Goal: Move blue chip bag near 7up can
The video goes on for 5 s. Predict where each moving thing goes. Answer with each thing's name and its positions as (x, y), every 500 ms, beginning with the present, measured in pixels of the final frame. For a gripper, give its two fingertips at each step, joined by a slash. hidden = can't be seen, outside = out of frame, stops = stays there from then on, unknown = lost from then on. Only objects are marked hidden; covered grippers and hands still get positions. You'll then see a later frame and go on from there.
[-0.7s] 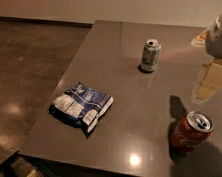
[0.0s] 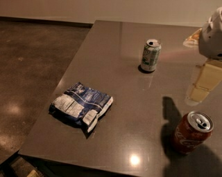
blue chip bag: (82, 106) (82, 106) (82, 106) (82, 106) (82, 106) (82, 106) (82, 106) (80, 104) (81, 104) (87, 101) (100, 87)
robot gripper: (190, 103)/(185, 44) (163, 111)/(157, 54) (135, 119)/(129, 63) (118, 121)/(117, 68) (100, 123)/(105, 74) (87, 125)/(96, 80) (85, 126)/(94, 84) (88, 119)/(95, 91) (93, 110)/(97, 96) (101, 99)/(102, 94) (111, 85)/(112, 80)

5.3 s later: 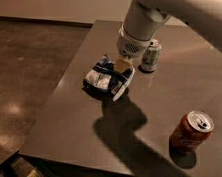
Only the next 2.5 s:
blue chip bag: (109, 77) (123, 73) (134, 74) (142, 76) (147, 76) (146, 77)
robot gripper: (119, 74)/(120, 70) (133, 69)/(134, 65) (145, 69)/(145, 65) (153, 72)/(154, 68) (159, 72)/(160, 67) (157, 74)/(158, 60)

